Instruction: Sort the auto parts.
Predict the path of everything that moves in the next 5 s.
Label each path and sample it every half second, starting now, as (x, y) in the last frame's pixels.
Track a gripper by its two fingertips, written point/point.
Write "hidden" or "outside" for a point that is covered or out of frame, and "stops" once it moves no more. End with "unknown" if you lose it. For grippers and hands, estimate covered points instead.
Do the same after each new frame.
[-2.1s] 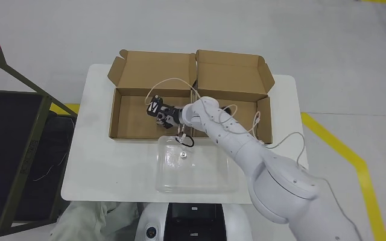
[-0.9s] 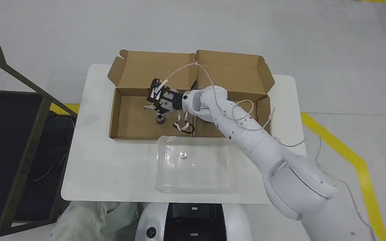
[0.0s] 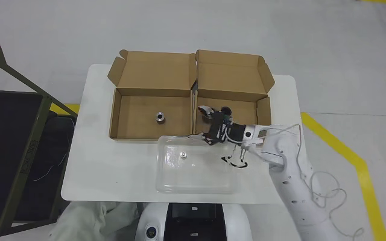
small silver metal part: (183, 155) (183, 155) (183, 155) (183, 155) (183, 155) (183, 155) (181, 155) (178, 154) (175, 154) (181, 134) (187, 115)
robot's right gripper: (189, 139)/(200, 106) (194, 162)/(203, 124) (188, 173)/(193, 136) (185, 174)/(188, 140) (184, 172)/(188, 142) (181, 168)/(184, 142) (180, 161)/(182, 147) (179, 156)/(179, 153) (173, 155)/(173, 152) (176, 138)/(177, 134) (192, 108)/(193, 103)

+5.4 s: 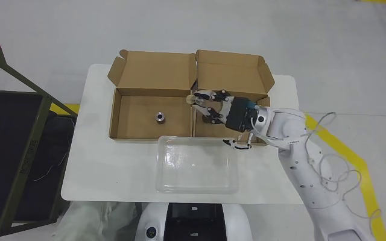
small silver metal part: (192, 99) (184, 104) (179, 108) (174, 111) hidden hidden hidden (170, 117) stops
robot's right gripper: (193, 102)/(194, 97) (183, 106)/(185, 102) (175, 109)/(176, 106) (171, 112)/(172, 110) (168, 114)/(169, 112) (167, 116)/(169, 112) (166, 122)/(170, 110) (160, 116)/(165, 100) (162, 111)/(167, 94) (190, 114)/(198, 96) (222, 121)/(235, 102)

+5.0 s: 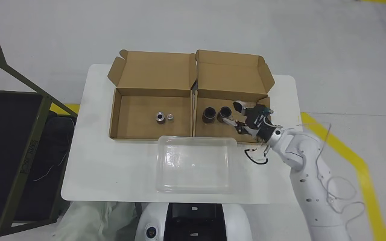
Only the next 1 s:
robot's right gripper: (222, 121)/(235, 102) (247, 136)/(272, 110) (271, 144)/(302, 120)

